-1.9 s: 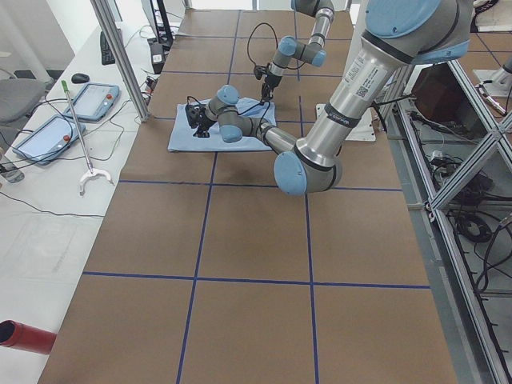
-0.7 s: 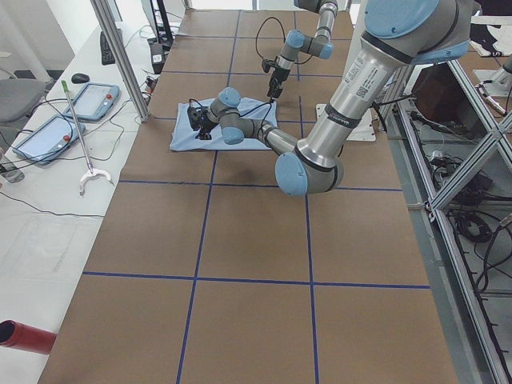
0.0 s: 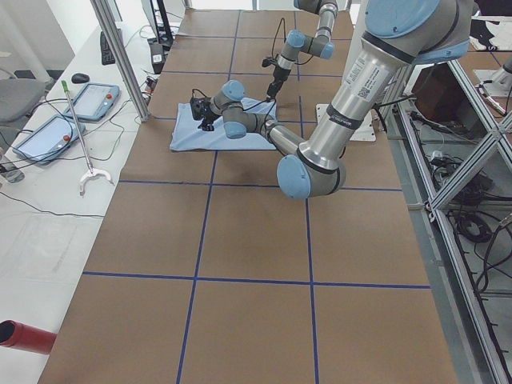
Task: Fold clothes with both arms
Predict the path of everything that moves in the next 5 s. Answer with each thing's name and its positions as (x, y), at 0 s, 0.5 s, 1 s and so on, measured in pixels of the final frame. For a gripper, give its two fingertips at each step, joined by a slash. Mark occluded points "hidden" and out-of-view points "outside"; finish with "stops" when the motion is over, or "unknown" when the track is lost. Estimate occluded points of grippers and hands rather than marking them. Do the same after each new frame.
light blue shirt: (225, 125) (225, 125) (225, 125) (225, 125) (225, 125) (225, 125) (225, 125) (225, 125) (225, 125) (228, 124) (244, 120)
robot's left gripper: (199, 130)/(198, 122) (204, 117)/(202, 109) (204, 119)/(203, 111) (205, 120)/(203, 112) (206, 122)/(204, 114) (232, 122)/(229, 114) (268, 141)/(264, 133) (281, 149)/(275, 140) (281, 149)/(277, 141) (279, 140)/(279, 140) (296, 117)/(296, 117)
robot's right gripper: (268, 102)/(272, 99) (266, 107)/(273, 104) (266, 109)/(273, 105) (268, 109)/(271, 108) (269, 108)/(269, 108) (268, 104)/(269, 104) (268, 104)/(269, 104) (268, 104)/(269, 103) (268, 103)/(269, 103) (269, 102)/(269, 102) (284, 94)/(284, 94)

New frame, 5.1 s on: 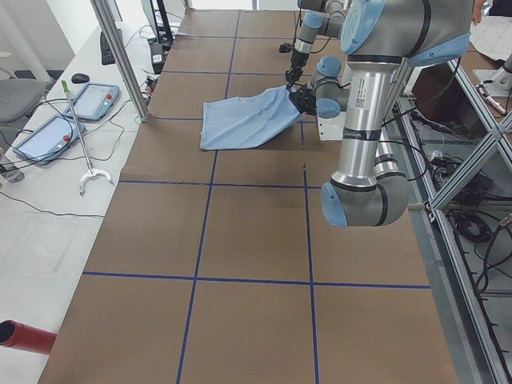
light blue shirt: (247, 119) (246, 121) (244, 122) (242, 123) (239, 123) stops
robot's left gripper: (301, 113)/(301, 112) (297, 100)/(297, 100) (265, 106)/(265, 106) (237, 118)/(237, 118) (212, 134)/(211, 133) (183, 151)/(182, 141) (190, 138)/(189, 127) (194, 134)/(194, 122) (196, 133)/(195, 122) (197, 134)/(197, 122) (196, 143)/(196, 132)
robot's right gripper: (288, 91)/(289, 91) (283, 79)/(284, 79) (255, 81)/(255, 81) (238, 92)/(238, 92) (224, 100)/(224, 100) (199, 94)/(207, 91) (203, 95)/(213, 92) (218, 109)/(221, 108) (214, 107)/(214, 107) (204, 91)/(204, 91) (204, 75)/(204, 75)

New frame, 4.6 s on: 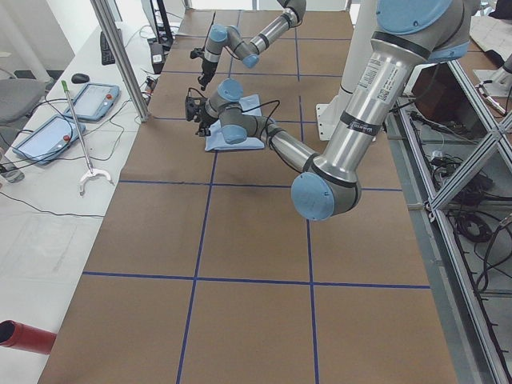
robot's left gripper: (197, 134)/(197, 123) (194, 145)/(194, 134) (161, 172)/(165, 161) (123, 200)/(131, 188) (103, 205)/(110, 194) (106, 216)/(116, 198) (140, 253)/(154, 226) (193, 261)/(204, 233) (205, 255)/(215, 227) (204, 254)/(215, 227) (201, 247)/(213, 220)
robot's right gripper: (203, 90)/(203, 90) (203, 71)/(203, 71) (200, 33)/(201, 32) (195, 18)/(195, 17) (188, 18)/(189, 17) (196, 13)/(197, 10) (218, 8)/(219, 1) (235, 10)/(235, 4) (245, 14)/(244, 7) stops

